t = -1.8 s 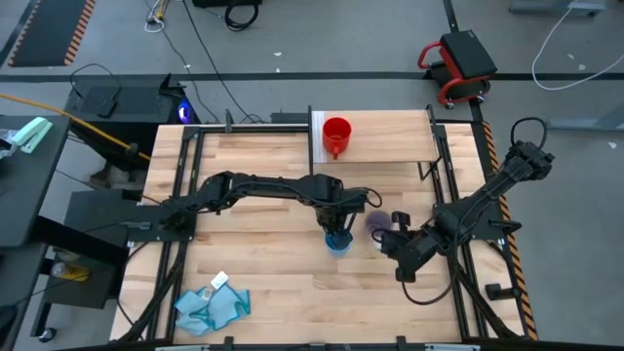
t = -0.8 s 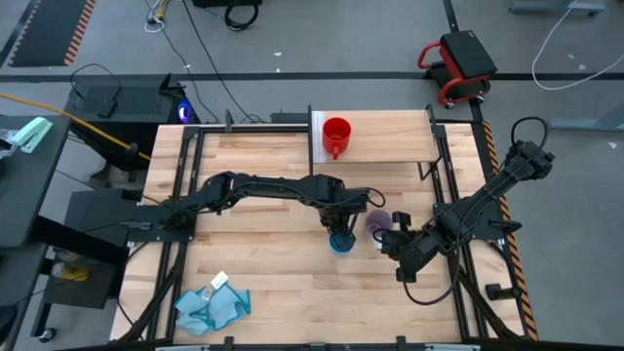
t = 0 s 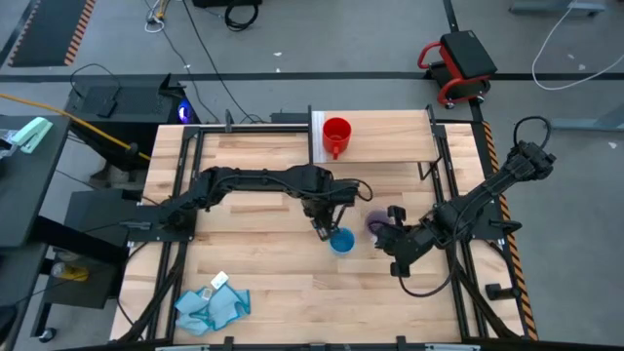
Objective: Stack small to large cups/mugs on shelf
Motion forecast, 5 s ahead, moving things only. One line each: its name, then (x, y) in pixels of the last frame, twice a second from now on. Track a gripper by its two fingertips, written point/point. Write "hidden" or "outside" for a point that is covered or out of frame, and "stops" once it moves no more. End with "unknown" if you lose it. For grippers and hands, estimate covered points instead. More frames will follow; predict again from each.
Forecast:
blue plastic cup: (341, 242) (341, 242) (341, 242) (341, 242) (341, 242) (341, 242) (341, 242) (341, 242) (341, 242) (344, 241) (352, 227)
robot's left gripper: (318, 214)/(322, 221) (303, 207)/(305, 213) (297, 168)/(299, 171) (290, 142)/(291, 143) (274, 137)/(275, 138) (258, 157)/(259, 158) (256, 188)/(257, 189) (265, 197)/(266, 199) stops
robot's right gripper: (376, 247)/(376, 245) (360, 223)/(360, 220) (358, 223)/(358, 221) (355, 225)/(355, 218) (347, 217)/(348, 209) (350, 209)/(351, 201) (351, 220)/(352, 212) (350, 237)/(351, 228) (347, 235)/(347, 227) (347, 234)/(347, 230) (352, 219)/(352, 218)

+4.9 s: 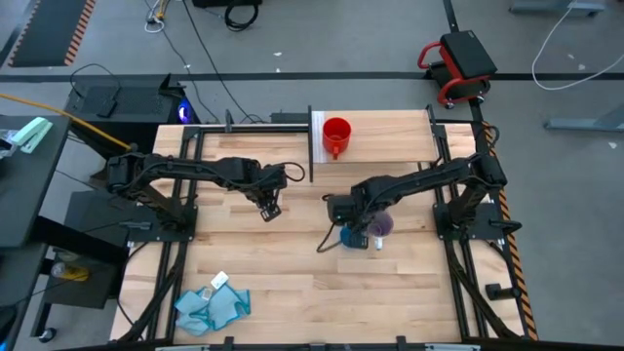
blue plastic cup: (351, 237) (356, 187) (364, 157) (372, 128) (377, 126) (379, 128) (377, 128) (373, 129) stops
robot's right gripper: (352, 226)/(352, 225) (359, 175)/(359, 174) (369, 130)/(370, 130) (382, 113)/(382, 113) (387, 121)/(387, 121) (387, 118)/(387, 118) (383, 118)/(383, 118) (380, 122)/(380, 122) (378, 121)/(379, 120) (377, 122)/(380, 119) (380, 114)/(385, 110)

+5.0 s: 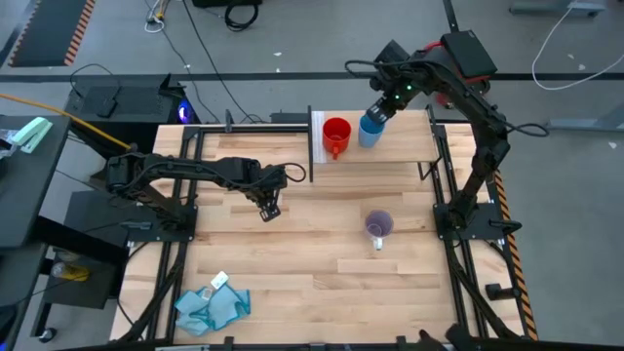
purple mug with white handle: (378, 227) (378, 227) (378, 227) (378, 227) (378, 227) (379, 227) (379, 226) (389, 209) (395, 173) (407, 150) (417, 139)
robot's right gripper: (380, 114)/(385, 110) (397, 122)/(401, 119) (414, 192)/(419, 189) (394, 218)/(399, 215) (384, 218)/(389, 214) (386, 217)/(387, 215) (387, 214)/(388, 214) (396, 200)/(396, 199) (405, 159)/(406, 159) (421, 138)/(421, 138) (429, 128)/(430, 128)

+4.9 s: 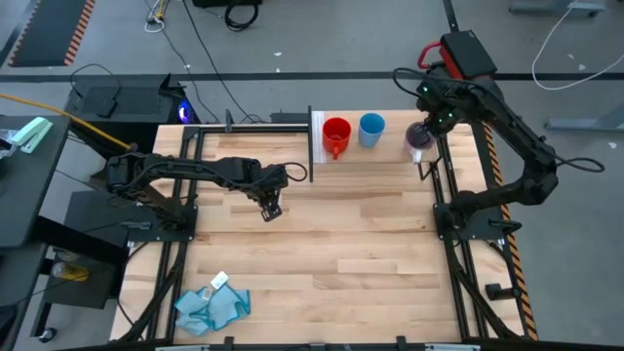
purple mug with white handle: (418, 140) (414, 135) (410, 130) stops
robot's left gripper: (272, 197)/(272, 197) (272, 197)/(272, 197) (272, 198)/(272, 198) (272, 198)/(272, 198) (272, 198)/(272, 199) (272, 198)/(272, 199) (272, 198)/(273, 199) (273, 198)/(273, 199) (276, 195)/(276, 196) (283, 175)/(283, 176) (255, 183)/(255, 184)
robot's right gripper: (430, 130)/(431, 130) (426, 123)/(426, 123) (419, 120)/(420, 120) (416, 120)/(417, 120) (414, 122)/(417, 120) (418, 112)/(421, 110) (422, 109)/(426, 107) (459, 143)/(461, 140) (444, 188)/(442, 184) (417, 211)/(414, 207) (414, 225)/(410, 221)

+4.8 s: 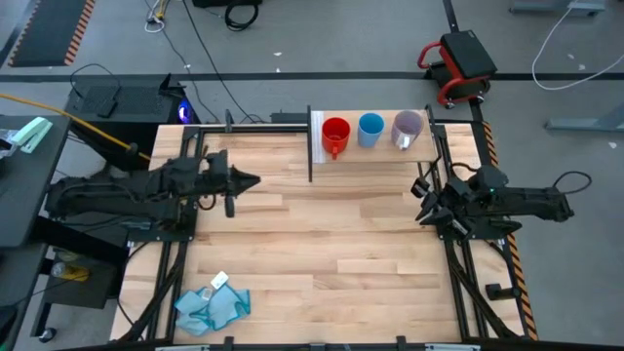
robot's left gripper: (263, 177)/(263, 179) (250, 188)/(251, 189) (246, 190)/(246, 191) (244, 192)/(244, 193) stops
robot's right gripper: (419, 221)/(415, 218) (408, 229)/(404, 226) (403, 233)/(400, 229) (400, 235)/(397, 232) stops

